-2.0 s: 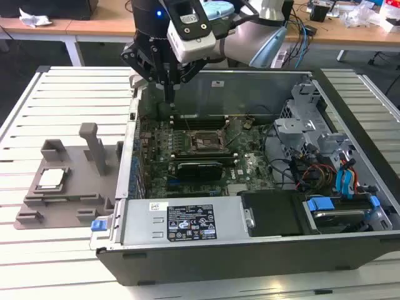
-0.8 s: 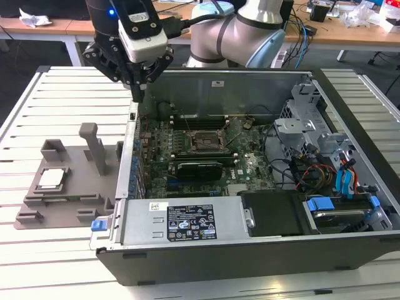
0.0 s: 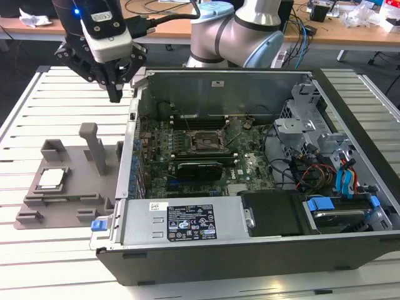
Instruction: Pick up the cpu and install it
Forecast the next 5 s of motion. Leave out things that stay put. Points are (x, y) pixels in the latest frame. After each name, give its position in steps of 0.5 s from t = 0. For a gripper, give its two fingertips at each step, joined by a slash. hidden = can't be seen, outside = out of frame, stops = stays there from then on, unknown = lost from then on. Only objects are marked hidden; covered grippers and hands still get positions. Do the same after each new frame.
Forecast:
gripper: (119, 101)/(119, 101) (108, 101)/(107, 101) (96, 101)/(96, 101) (88, 101)/(88, 101) (79, 102)/(78, 102) (72, 102)/(71, 102) (65, 102)/(64, 102) (56, 102)/(56, 102) (48, 102)/(48, 102) (40, 102)/(39, 102) (33, 102)/(32, 102)

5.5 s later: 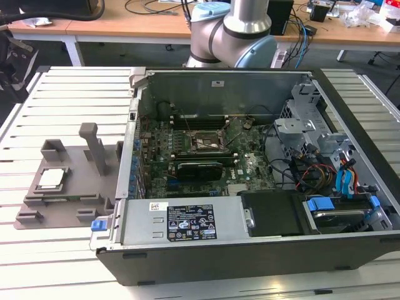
gripper: (24, 102)/(23, 102) (20, 102)/(20, 102) (20, 102)/(19, 102) (20, 102)/(19, 102) (23, 102)/(16, 102) (30, 102)/(8, 101) (33, 101)/(2, 100) (32, 104)/(1, 103) (33, 105)/(2, 105) (35, 108)/(4, 108) (36, 111)/(6, 111)

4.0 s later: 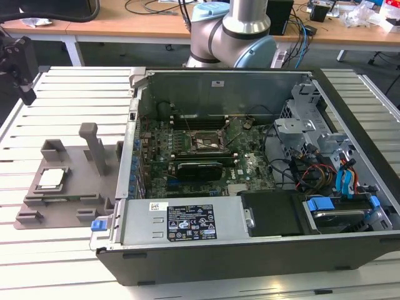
gripper: (33, 105)/(2, 105) (35, 108)/(4, 108) (36, 111)/(6, 111) (38, 113)/(8, 113) (39, 115)/(9, 115) (40, 118)/(11, 118) (42, 120)/(12, 120) (43, 123)/(14, 123) (46, 127)/(17, 126) (47, 129)/(19, 129) (50, 135)/(22, 134)

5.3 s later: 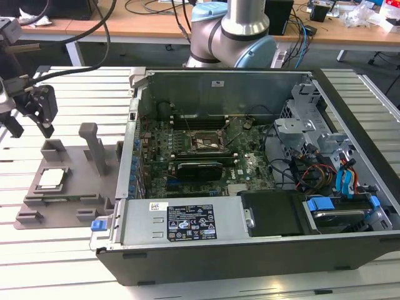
gripper: (51, 136)/(24, 136) (52, 139)/(25, 139) (54, 141)/(27, 141) (55, 143)/(28, 143) (57, 146)/(30, 146) (58, 149)/(32, 149) (59, 150)/(34, 150) (60, 152)/(35, 152) (61, 153)/(36, 153) (62, 155)/(37, 155) (63, 157)/(38, 157)

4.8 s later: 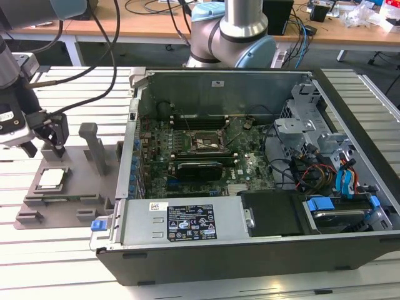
gripper: (63, 156)/(38, 156) (64, 158)/(39, 158) (65, 161)/(41, 161) (67, 163)/(43, 163) (68, 165)/(44, 165) (69, 167)/(45, 167) (70, 168)/(46, 168) (70, 170)/(46, 170) (65, 172)/(42, 173) (65, 175)/(41, 177) (65, 175)/(41, 177)

